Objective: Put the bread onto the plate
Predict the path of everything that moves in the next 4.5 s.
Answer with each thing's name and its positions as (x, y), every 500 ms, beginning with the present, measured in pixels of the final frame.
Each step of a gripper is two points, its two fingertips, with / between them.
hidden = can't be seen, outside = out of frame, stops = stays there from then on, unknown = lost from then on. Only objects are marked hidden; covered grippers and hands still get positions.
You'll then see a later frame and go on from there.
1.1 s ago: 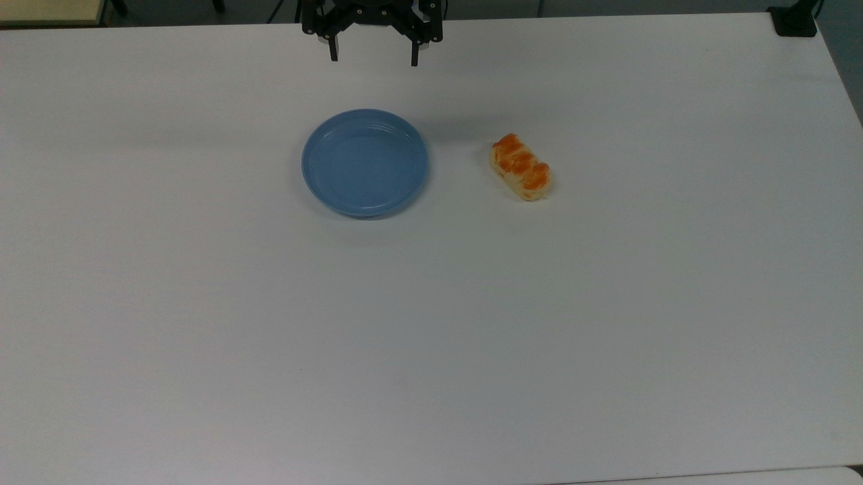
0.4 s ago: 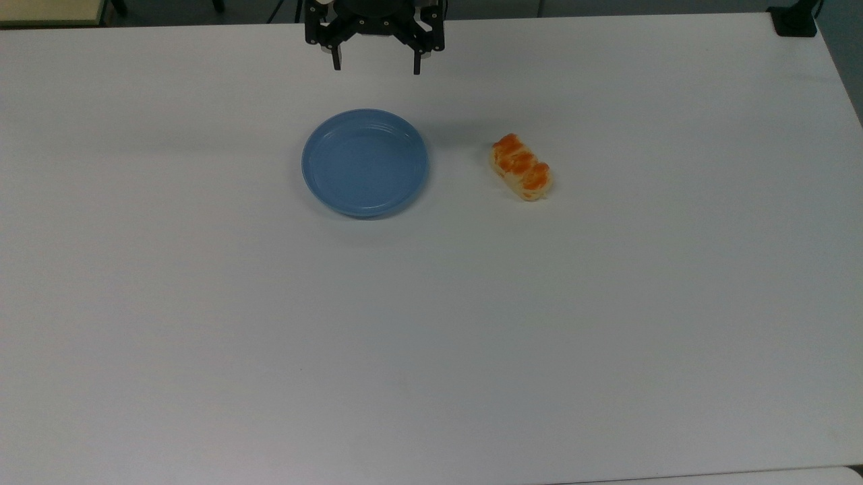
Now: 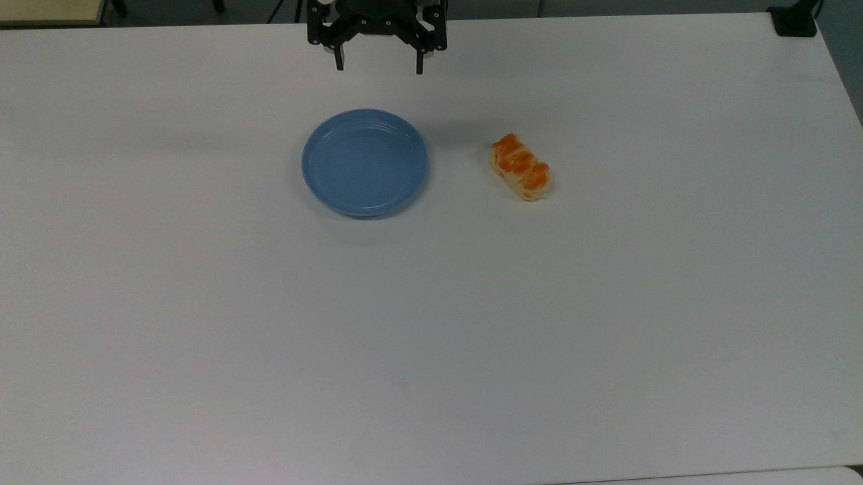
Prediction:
golden bread: (520, 167) (520, 167) (520, 167) (520, 167) (520, 168) (522, 160) (429, 130) (385, 146) (379, 164) (379, 166)
black gripper: (340, 70)/(419, 74) (368, 85)/(444, 86) (459, 147)/(523, 133) (485, 168)/(543, 146) (499, 175)/(540, 156) (502, 165)/(537, 148) (407, 129)/(442, 115) (360, 145)/(403, 132) (344, 167)/(403, 152) (321, 106)/(397, 102)

